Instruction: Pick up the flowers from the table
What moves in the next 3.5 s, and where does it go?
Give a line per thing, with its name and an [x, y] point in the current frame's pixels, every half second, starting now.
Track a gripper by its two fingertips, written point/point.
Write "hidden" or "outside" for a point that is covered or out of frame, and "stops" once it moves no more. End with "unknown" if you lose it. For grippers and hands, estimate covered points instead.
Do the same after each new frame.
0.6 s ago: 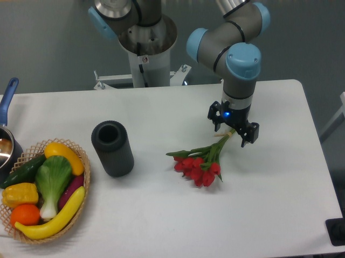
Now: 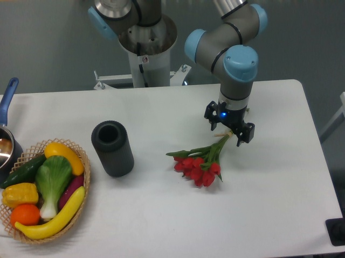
bunch of red tulips: [205, 157] [205, 157] [205, 157] [205, 157] [206, 155] [216, 151] [233, 148] [245, 146]
gripper: [238, 143]/[214, 129] [231, 144]/[208, 129] [225, 149]/[204, 134] [219, 153]/[205, 142] [215, 147]/[215, 147] [228, 139]/[228, 139] [246, 137]/[246, 137] [259, 132]/[259, 132]

